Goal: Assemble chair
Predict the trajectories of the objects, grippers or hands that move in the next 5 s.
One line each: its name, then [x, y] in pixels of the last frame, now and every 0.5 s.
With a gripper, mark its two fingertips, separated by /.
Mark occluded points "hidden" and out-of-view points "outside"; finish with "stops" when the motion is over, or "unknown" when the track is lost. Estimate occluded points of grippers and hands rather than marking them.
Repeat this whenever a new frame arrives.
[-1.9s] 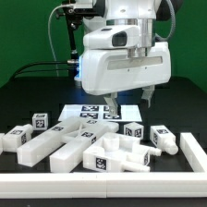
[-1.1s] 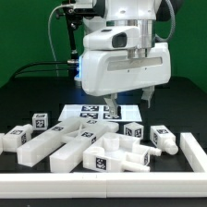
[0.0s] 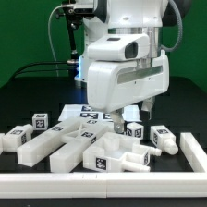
white chair leg: [163, 139] [163, 139] [163, 139] [163, 139] [164, 139] [165, 139] [165, 137] [161, 120] [161, 116] [163, 121] [161, 122]
gripper: [122, 129]/[142, 120] [118, 136]/[137, 126] [123, 153]/[141, 142] [141, 134]/[162, 125] [147, 132]/[168, 123] [154, 139]/[178, 131] [159, 140]/[175, 134] [156, 120]/[167, 118] [156, 112]/[167, 110] [159, 122]/[170, 120] [142, 115]/[166, 109]

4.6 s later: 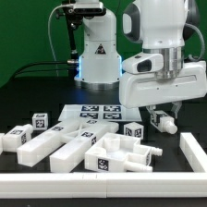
white chair seat: [119, 154] [119, 154] [119, 154] [119, 154] [119, 154] [121, 154] [124, 154] [128, 153] [138, 153] [143, 152] [157, 154]
gripper: [159, 122]/[170, 120] [141, 114]/[165, 107] [139, 117]/[163, 110] [138, 126]/[159, 116] [124, 146]/[144, 135] [122, 150]/[138, 141] [136, 140]/[136, 140] [139, 140]/[140, 139] [134, 136]/[133, 136] [130, 138]/[129, 137] [125, 140]/[124, 140]

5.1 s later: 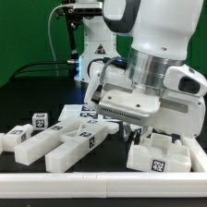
white chair seat: [159, 154] [159, 153] [168, 161] stops
gripper: [133, 143]/[131, 143] [130, 147]/[129, 146] [135, 159]/[133, 159] [137, 159]/[135, 159] [149, 145]/[128, 136] [148, 140]/[114, 122] [134, 128]/[117, 109] [117, 124]/[120, 108] [112, 122]/[127, 109] [112, 117]/[144, 114] [127, 112]/[160, 110]

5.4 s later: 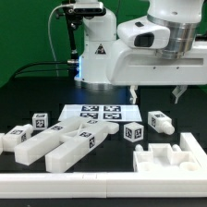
white chair leg: [160, 122] [160, 122] [160, 122] [164, 122] [167, 120] [166, 118] [165, 118] [163, 118] [161, 118] [159, 118] [158, 118]
gripper: [138, 104]/[168, 103] [151, 105]/[179, 104] [152, 110]/[179, 108] [156, 125]/[182, 122] [164, 123]/[174, 121] [164, 121]/[169, 117] [169, 120]/[165, 116] [171, 120]/[162, 116] [170, 120]/[159, 117] [166, 119]/[153, 117] [168, 114]/[145, 106]

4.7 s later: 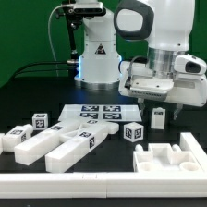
gripper: [169, 119]/[149, 116] [172, 112]/[152, 103] [171, 112]/[160, 103] [162, 111]/[168, 103] [152, 109]/[173, 104] [148, 107]/[176, 106] [148, 109]/[178, 111] [141, 111]/[171, 109] [143, 109]/[173, 109] [145, 113]/[174, 115] [144, 117]/[172, 120]

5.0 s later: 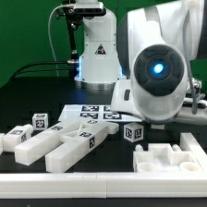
white chair leg: [158, 118] hidden hidden [166, 96] [176, 89] [176, 97] [175, 104] [182, 112] [191, 121] [189, 127] [190, 130]
gripper: [144, 117]/[172, 120] [150, 119]/[168, 122] [154, 108]/[166, 109] [160, 98]/[174, 99] [168, 86]/[183, 85] [162, 94]/[178, 92] [164, 92]/[182, 89] [174, 105]/[193, 103] [183, 113]/[201, 111] [177, 121]/[195, 119] [189, 125]/[205, 123]

